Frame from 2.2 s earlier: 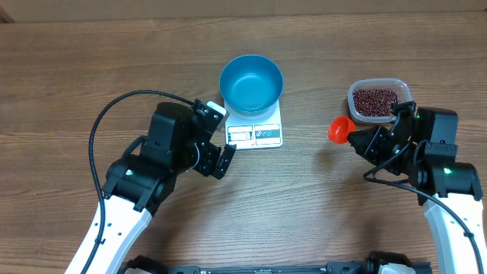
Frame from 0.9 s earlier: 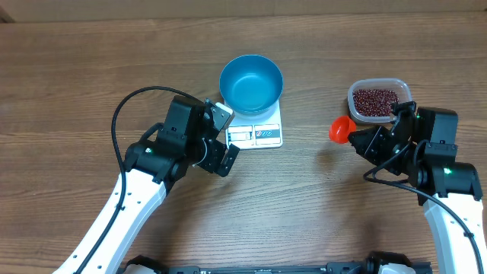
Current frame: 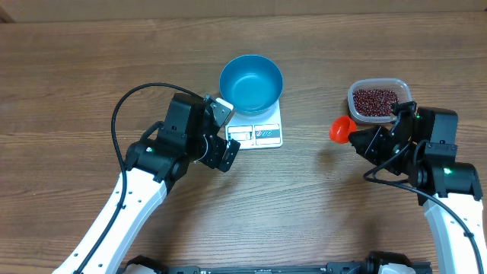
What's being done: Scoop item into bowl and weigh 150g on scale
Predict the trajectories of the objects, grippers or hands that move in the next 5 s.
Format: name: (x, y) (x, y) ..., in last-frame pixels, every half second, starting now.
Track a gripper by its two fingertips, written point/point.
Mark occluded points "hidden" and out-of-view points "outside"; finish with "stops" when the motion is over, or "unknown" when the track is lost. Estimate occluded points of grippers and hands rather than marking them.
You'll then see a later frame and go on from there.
orange measuring scoop: (345, 131) (359, 113) (415, 88) (402, 95) (391, 100) (381, 99) (386, 97) (391, 95) (371, 87) (316, 78) (279, 78)
robot's right gripper: (351, 138)/(351, 138) (366, 117)/(366, 117) (420, 89)/(420, 89) (404, 102)/(404, 102) (386, 105)/(386, 105) (372, 110)/(372, 110) (389, 105)/(389, 105) (397, 110)/(397, 110) (378, 102)/(378, 102) (320, 90)/(320, 90) (279, 87)/(279, 87)

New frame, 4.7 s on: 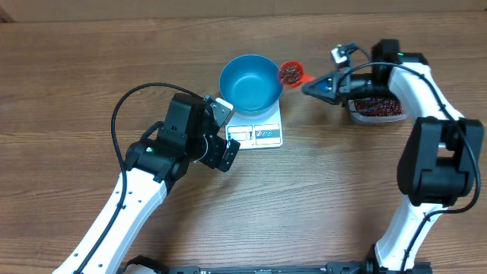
orange measuring scoop: (294, 76) (269, 79) (272, 80) (272, 80) (272, 80) (272, 80) (272, 81) (272, 81) hidden hidden hidden
robot's right gripper: (304, 90)/(304, 90) (275, 90)/(275, 90) (278, 91)/(278, 91) (277, 91)/(277, 91) (277, 91)/(277, 91) (277, 91)/(277, 91) (278, 92)/(278, 92) (279, 93)/(279, 93) (268, 81)/(268, 81) (264, 81)/(264, 81) (293, 67)/(293, 67)

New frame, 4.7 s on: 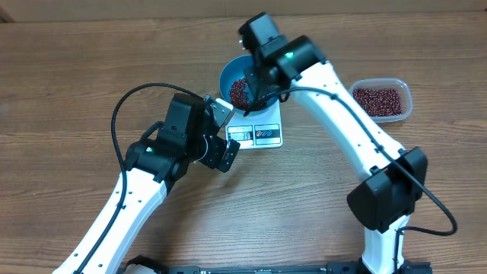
orange measuring scoop: hidden hidden (388, 83) (387, 105) hidden hidden (372, 98) (378, 99) (386, 100) (393, 98) (396, 94)
robot's right gripper: (267, 79)/(267, 79) (325, 68)/(325, 68) (393, 91)/(393, 91) (387, 107)/(387, 107) (372, 110)/(372, 110) (366, 109)/(366, 109) (369, 106)/(369, 106) (375, 113)/(375, 113) (387, 115)/(387, 115) (398, 112)/(398, 112) (396, 110)/(396, 110)

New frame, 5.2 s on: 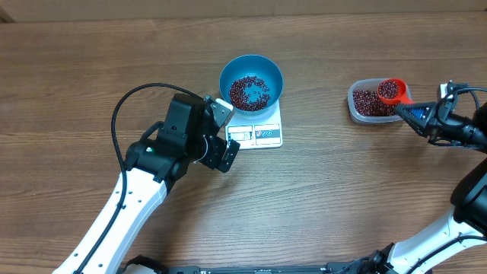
orange measuring scoop: (395, 93) (377, 84) (345, 79) (325, 76) (300, 73) (271, 73) (267, 68) hidden (268, 61) hidden hidden
robot's right gripper: (396, 110)/(396, 110) (378, 103)/(378, 103) (349, 98)/(349, 98) (332, 95)/(332, 95) (308, 84)/(308, 84) (272, 87)/(272, 87) (276, 83)/(276, 83) (272, 89)/(272, 89) (276, 81)/(276, 81) (290, 80)/(290, 80) (387, 93)/(387, 93)

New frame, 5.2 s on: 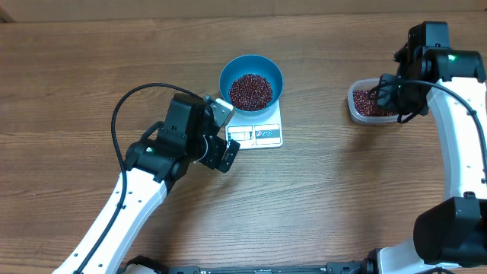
orange measuring scoop: hidden hidden hidden hidden hidden hidden (388, 91) hidden hidden (376, 101) (370, 102)
robot's right gripper: (385, 106)/(385, 106) (385, 113)/(385, 113) (385, 113)/(385, 113) (383, 116)/(383, 116) (382, 116)/(382, 116) (379, 120)/(379, 120) (380, 117)/(380, 117) (394, 110)/(394, 110) (389, 118)/(389, 118) (373, 123)/(373, 123) (361, 122)/(361, 122)

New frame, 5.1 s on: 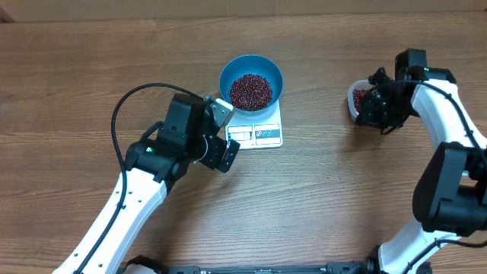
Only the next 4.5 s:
orange measuring scoop: (368, 102) (372, 105) (373, 103) (379, 101) (391, 97) (361, 82) (308, 72) (278, 69) hidden hidden
robot's right gripper: (358, 123)/(358, 123) (366, 120)/(366, 120) (370, 116)/(370, 116) (377, 117)/(377, 117) (393, 116)/(393, 116) (358, 105)/(358, 105) (305, 88)/(305, 88) (277, 84)/(277, 84) stops

